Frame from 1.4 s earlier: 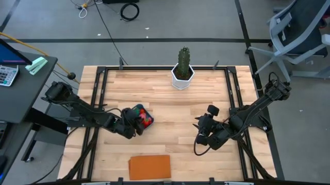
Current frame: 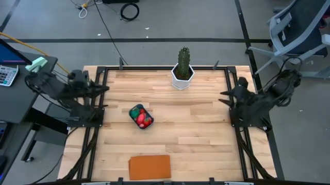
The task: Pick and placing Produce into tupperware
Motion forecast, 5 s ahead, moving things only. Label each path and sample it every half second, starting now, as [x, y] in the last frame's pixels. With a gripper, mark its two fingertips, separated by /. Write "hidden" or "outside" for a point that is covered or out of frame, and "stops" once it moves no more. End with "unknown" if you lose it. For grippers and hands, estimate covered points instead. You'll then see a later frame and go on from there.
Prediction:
robot's left gripper: [111, 89]/[111, 89] [125, 90]/[125, 92] [131, 94]/[131, 95] [131, 102]/[131, 103] [132, 107]/[131, 108] [133, 103]/[132, 104] [135, 105]/[134, 106] [133, 108]/[133, 109] [135, 111]/[134, 112] [133, 110]/[133, 111] [131, 114]/[130, 115]
robot's right gripper: [218, 100]/[219, 94] [221, 100]/[221, 95] [215, 105]/[216, 100] [212, 122]/[211, 117] [210, 125]/[208, 119] [208, 117]/[207, 111] [206, 113]/[205, 107] stops

